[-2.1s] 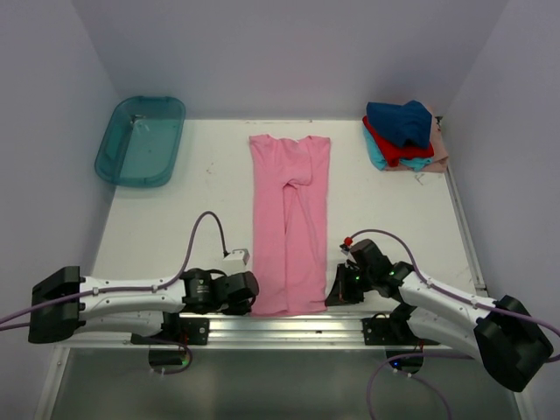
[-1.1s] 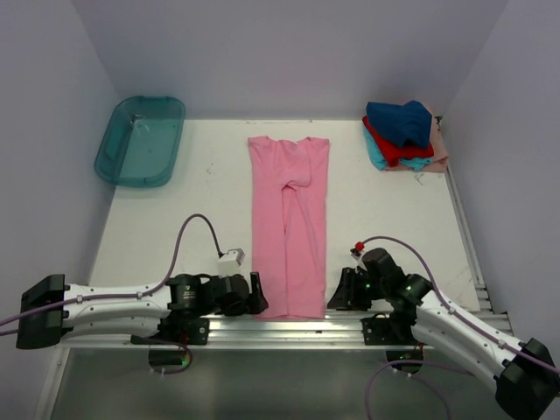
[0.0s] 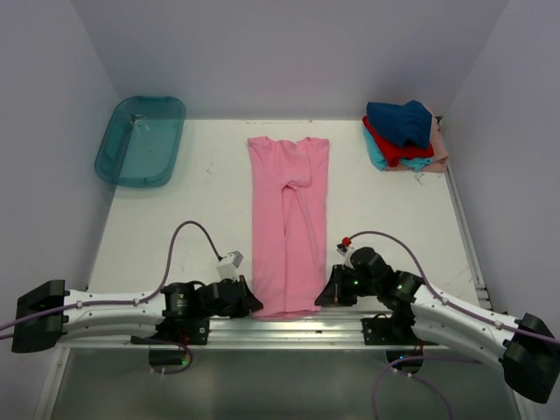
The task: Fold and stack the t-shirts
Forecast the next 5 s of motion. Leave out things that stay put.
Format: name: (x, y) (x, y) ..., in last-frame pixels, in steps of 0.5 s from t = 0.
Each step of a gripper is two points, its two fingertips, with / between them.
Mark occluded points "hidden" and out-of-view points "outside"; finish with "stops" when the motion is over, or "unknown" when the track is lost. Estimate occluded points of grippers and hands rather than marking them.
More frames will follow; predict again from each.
pink t-shirt: (289, 225) (289, 208) (288, 200) (288, 194) (288, 190) (288, 190) (288, 191) (289, 203) (294, 216) (292, 204) (294, 189)
robot's left gripper: (262, 304)/(262, 304) (258, 271)/(258, 271) (260, 239)/(260, 239) (264, 218)/(264, 218) (235, 159)/(257, 158) (238, 223)/(260, 222) (247, 233)/(267, 232) (261, 242)/(261, 242) (262, 241)/(262, 241) (261, 193)/(261, 193) (245, 156)/(265, 152)
robot's right gripper: (316, 303)/(316, 303) (313, 259)/(313, 259) (315, 236)/(315, 236) (315, 217)/(315, 217) (315, 166)/(338, 174) (317, 209)/(341, 214) (313, 229)/(321, 233) (319, 238)/(319, 238) (329, 238)/(329, 238) (321, 184)/(321, 184) (315, 156)/(341, 161)

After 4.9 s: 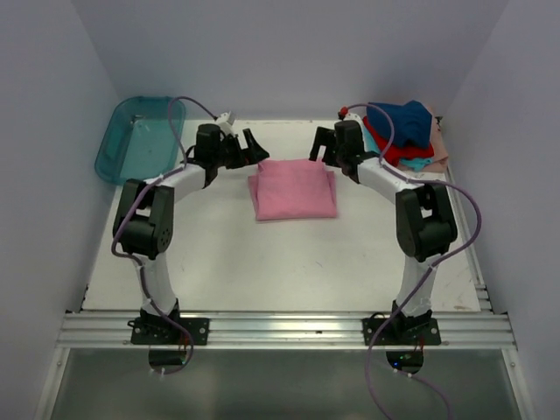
pink t-shirt: (294, 189) (294, 189) (294, 189) (283, 192) (286, 175) (317, 125) (348, 74) (395, 99) (407, 117) (419, 84) (417, 84)
robot's left gripper: (249, 159)/(269, 154) (233, 183)/(256, 180) (234, 210)/(256, 205) (243, 203)/(264, 199) (245, 204)/(265, 200) (241, 203)/(262, 200) (238, 209)/(259, 206) (235, 217)/(257, 214) (236, 222)/(257, 218) stops
robot's right gripper: (312, 153)/(337, 158) (329, 172)/(352, 179) (325, 176)/(340, 188) (294, 189)/(305, 195) (298, 200)/(299, 200) (306, 172)/(306, 173) (345, 87)/(345, 87) (412, 70)/(412, 70) (401, 133)/(401, 133) (430, 48)/(430, 48) (407, 73)/(407, 74)

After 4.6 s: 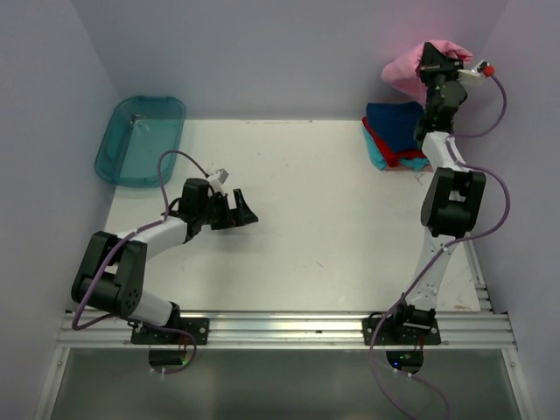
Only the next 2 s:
pink t-shirt: (423, 71) (414, 89) (405, 107) (396, 126) (396, 126)
robot's right gripper: (427, 45)/(427, 45) (394, 105)/(394, 105) (401, 111)/(404, 114) (399, 110)/(418, 128) (386, 100)/(403, 116)

